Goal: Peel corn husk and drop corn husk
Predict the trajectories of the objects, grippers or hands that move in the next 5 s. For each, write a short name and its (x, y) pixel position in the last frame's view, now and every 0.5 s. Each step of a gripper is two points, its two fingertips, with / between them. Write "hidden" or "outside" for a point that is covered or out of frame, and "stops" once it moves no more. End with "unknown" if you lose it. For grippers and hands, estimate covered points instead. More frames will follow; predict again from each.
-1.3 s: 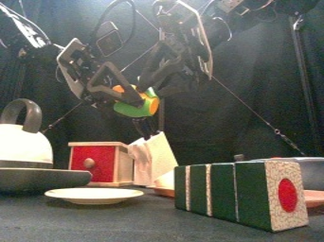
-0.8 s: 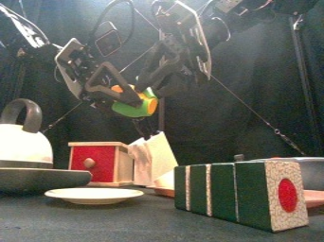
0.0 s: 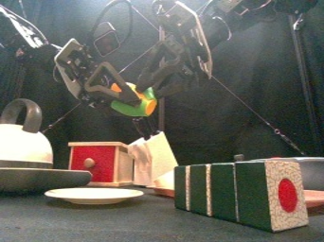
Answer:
yellow toy corn cob: (134, 100) (135, 98) (136, 97) (137, 97) (135, 98) (131, 96) (121, 89) (109, 80) (100, 74) stops
green corn husk piece: (147, 94) (150, 92) (153, 92) (154, 92) (164, 92) (170, 95) (181, 98) (164, 120) (146, 144) (138, 163) (136, 161)
left gripper: (140, 103)/(128, 110) (141, 103)/(129, 109) (142, 102)/(130, 108) (142, 102)/(130, 108) (141, 103)/(129, 109) (137, 100)/(125, 106) (126, 93)/(115, 99) (113, 83)/(103, 90) (104, 77)/(94, 84) (102, 75)/(93, 82) (102, 75)/(93, 82)
right gripper: (138, 89)/(150, 95) (142, 88)/(153, 94) (145, 87)/(156, 93) (146, 87)/(157, 93) (155, 88)/(165, 93) (159, 90)/(169, 94) (170, 95)/(180, 99) (154, 118)/(165, 122) (135, 143)/(148, 148) (127, 162)/(141, 166) (125, 160)/(139, 165)

